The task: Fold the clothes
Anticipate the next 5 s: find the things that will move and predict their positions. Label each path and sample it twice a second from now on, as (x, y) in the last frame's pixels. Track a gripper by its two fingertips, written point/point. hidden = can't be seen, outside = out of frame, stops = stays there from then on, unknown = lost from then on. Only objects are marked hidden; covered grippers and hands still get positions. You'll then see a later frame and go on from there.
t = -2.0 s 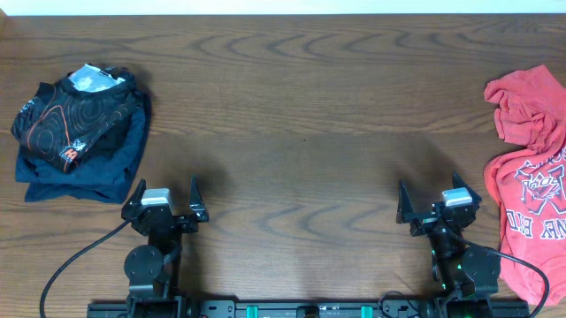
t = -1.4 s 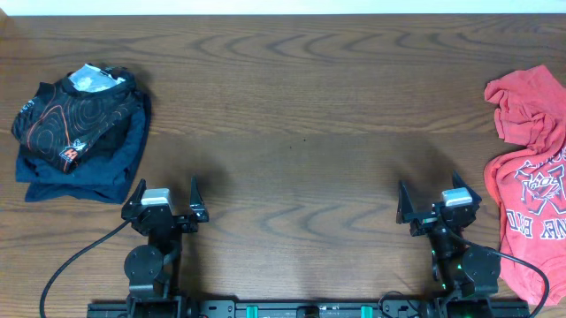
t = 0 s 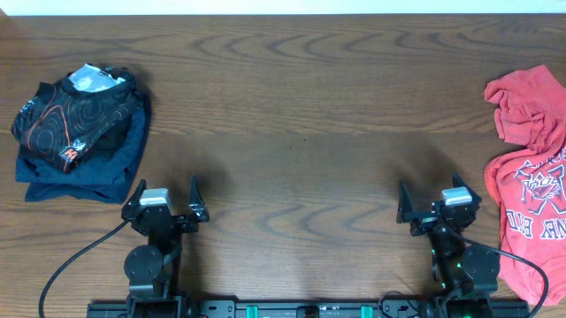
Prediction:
red soccer T-shirt: (532, 181) (532, 181) (532, 181) (532, 179) (532, 177) (530, 172) (453, 149) (416, 142) (411, 141) (404, 139) (365, 130)
robot's left gripper: (148, 181)/(194, 177) (152, 181)/(197, 176) (167, 174)/(210, 169) (173, 176)/(216, 171) (173, 176)/(216, 171) (173, 176)/(216, 171) (172, 171)/(215, 166) (180, 165)/(216, 163) (240, 174)/(268, 175) (300, 190)/(321, 188) (287, 149)/(288, 149)
robot's right gripper: (401, 181)/(450, 173) (409, 173)/(458, 168) (402, 159)/(446, 155) (454, 171)/(484, 178) (475, 174)/(505, 186) (489, 180)/(489, 180) (367, 125)/(367, 125) (343, 101)/(381, 100) (442, 138)/(486, 150) (451, 143)/(491, 156) (451, 146)/(489, 157)

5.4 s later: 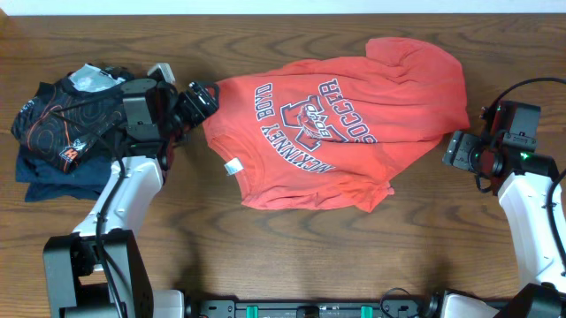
red soccer T-shirt: (334, 123) (334, 123) (333, 123) (333, 123) (333, 123) (331, 122) (327, 120) (323, 118) stops
robot's left gripper: (195, 105)/(219, 88) (246, 203)/(274, 183) (270, 203)/(287, 194) (220, 155)/(221, 154) (248, 189)/(265, 178) (291, 198)/(292, 197) (214, 154)/(225, 145) (234, 190)/(257, 176) (245, 176)/(262, 163) (249, 173)/(258, 167) (250, 172)/(251, 172)

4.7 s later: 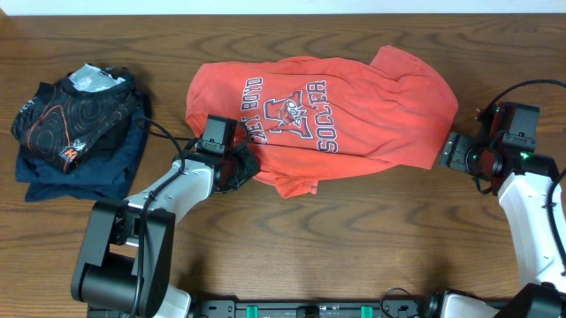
red soccer T-shirt: (322, 117) (321, 119) (310, 134) (310, 134) (308, 137) (313, 143) (318, 145) (320, 147) (322, 150) stops
robot's left gripper: (249, 174)/(258, 167) (246, 187)/(247, 187) (204, 196)/(204, 196) (205, 202)/(206, 201) (206, 196)/(207, 196) stops
robot's right gripper: (444, 148)/(480, 159) (443, 148)/(480, 160) (440, 151)/(474, 162) (432, 137)/(459, 146) (430, 139)/(430, 139) (481, 100)/(487, 102) (448, 142)/(468, 150) (445, 163)/(464, 171) (447, 196)/(447, 196) (455, 144)/(459, 146) (459, 174)/(467, 179)

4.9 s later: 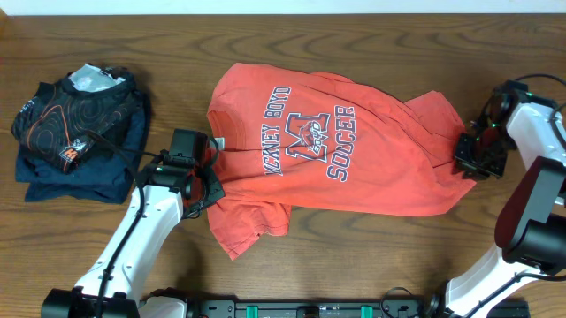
red soccer T-shirt: (325, 153) (325, 153) (325, 153) (325, 153) (325, 150) (324, 152) (324, 148) (334, 124) stops
robot's left gripper: (206, 197)/(207, 196) (206, 197)/(207, 196) (206, 197)/(207, 196) (206, 197)/(207, 196) (206, 196)/(207, 196) (206, 196)/(207, 195) (200, 198)/(201, 198) (200, 122)/(201, 122) (212, 115)/(213, 115) stops
robot's right gripper: (455, 173)/(463, 176) (477, 182)/(487, 188) (458, 176)/(468, 184) (470, 189)/(470, 189) (485, 173)/(485, 173) (452, 158)/(452, 158) (503, 176)/(503, 176) (502, 147)/(502, 147) (464, 143)/(464, 143) (456, 114)/(456, 114) (466, 99)/(467, 100)

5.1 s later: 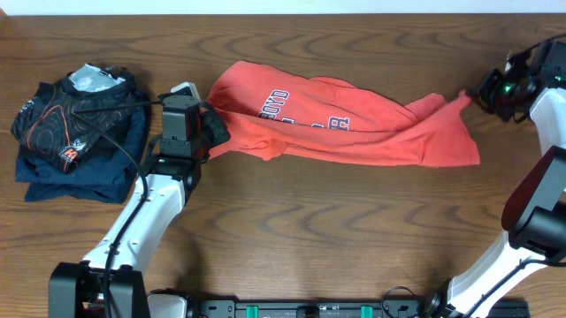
red soccer T-shirt: (333, 120) (333, 120) (333, 120) (333, 120) (333, 120) (332, 120) (331, 121) (336, 130) (344, 142) (351, 153) (338, 94)
robot's left gripper: (214, 116)/(215, 116) (214, 117)/(215, 116) (214, 119)/(215, 119) (214, 119)/(215, 119) (214, 119)/(215, 119) (214, 119)/(215, 119) (215, 145)/(216, 145) (199, 145)/(200, 145) (148, 130)/(150, 130) (179, 76)/(180, 76) (209, 10)/(210, 10)
robot's right gripper: (469, 89)/(470, 90) (468, 105)/(475, 111) (447, 116)/(452, 120) (443, 119)/(451, 125) (441, 116)/(446, 120) (442, 115)/(442, 115) (473, 114)/(473, 114) (516, 122)/(516, 122) outside (564, 67)/(564, 67) (508, 0)/(508, 0)

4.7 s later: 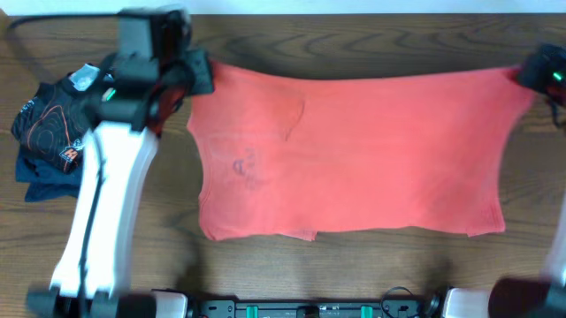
red soccer T-shirt: (350, 152) (329, 55) (323, 19) (334, 73) (346, 126) (347, 140) (347, 141) (346, 137) stops
robot's left gripper: (201, 60)/(202, 60) outside (178, 12)/(179, 12) (198, 132)/(199, 132) (204, 212)/(205, 211) (200, 228)/(201, 228) (201, 178)/(202, 177) (208, 160)/(209, 159) (210, 152)/(211, 152) stops
robot's right gripper: (525, 53)/(525, 53) outside (550, 10)/(550, 10) (525, 126)/(525, 126) (508, 195)/(508, 195) (519, 202)/(519, 202) (511, 176)/(511, 176) (497, 157)/(498, 157) (501, 147)/(502, 148) (491, 166)/(498, 171) (488, 168)/(497, 174)

